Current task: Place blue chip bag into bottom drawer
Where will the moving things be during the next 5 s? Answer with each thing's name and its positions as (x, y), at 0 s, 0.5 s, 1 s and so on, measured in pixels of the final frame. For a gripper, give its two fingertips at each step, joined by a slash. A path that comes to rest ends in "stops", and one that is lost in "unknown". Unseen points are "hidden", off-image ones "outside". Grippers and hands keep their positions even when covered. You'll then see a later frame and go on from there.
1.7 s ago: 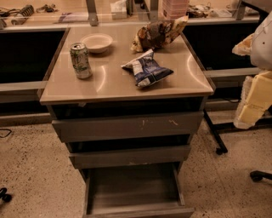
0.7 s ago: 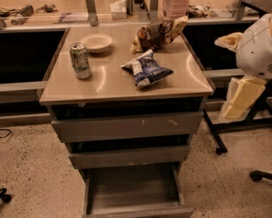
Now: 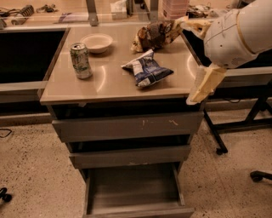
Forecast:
robot gripper: (181, 25)/(190, 103) (180, 24)/(190, 103) (170, 27)/(181, 100) (156, 31)/(168, 93) (152, 42)/(160, 80) (153, 53)/(157, 73) (153, 49)/(162, 82) (153, 46)/(165, 88) (151, 49)/(162, 90) (148, 53)/(158, 90) (147, 62)/(153, 85)

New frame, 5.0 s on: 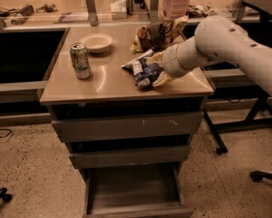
blue chip bag: (146, 69) (146, 67) (147, 66) (146, 64) (144, 60) (142, 55) (148, 46) (157, 41) (157, 47) (157, 61) (161, 92)
robot gripper: (147, 62)/(153, 85) (147, 67)/(152, 80) (149, 66)/(152, 76) (150, 62)/(154, 71) (150, 57)/(155, 66) (151, 52)/(157, 62) (163, 42)/(170, 52) (177, 34)/(186, 46) (179, 38)/(190, 50) (182, 51)/(194, 64) (193, 83)/(206, 97)

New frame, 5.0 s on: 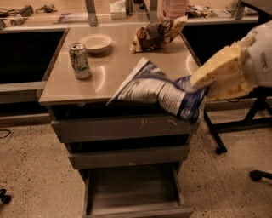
blue chip bag: (161, 92) (156, 122) (150, 152) (152, 158) (156, 173) (159, 183) (159, 186) (153, 187) (148, 189) stops
robot gripper: (193, 83)/(206, 97) (185, 115)/(198, 128) (178, 146)/(190, 159) (178, 152)/(189, 164) (176, 170)/(186, 179) (175, 182)/(184, 191) (173, 185)/(182, 193) (166, 188)/(174, 195) (159, 190)/(166, 196) (159, 191)/(166, 196) (157, 191)/(164, 196)

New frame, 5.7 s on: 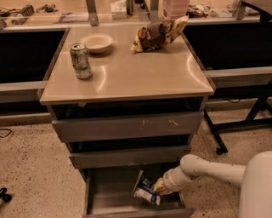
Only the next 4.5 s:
blue chip bag: (147, 189) (147, 189) (146, 187) (143, 183) (140, 180) (139, 180) (139, 181) stops
robot gripper: (154, 189)/(159, 194) (154, 190)/(159, 194) (152, 188)/(157, 192) (149, 185)/(154, 189) (146, 182)/(151, 186) (146, 183)/(151, 187) (146, 186)/(151, 189) (146, 188)/(150, 192) (144, 188)/(151, 194) (142, 187)/(153, 196)

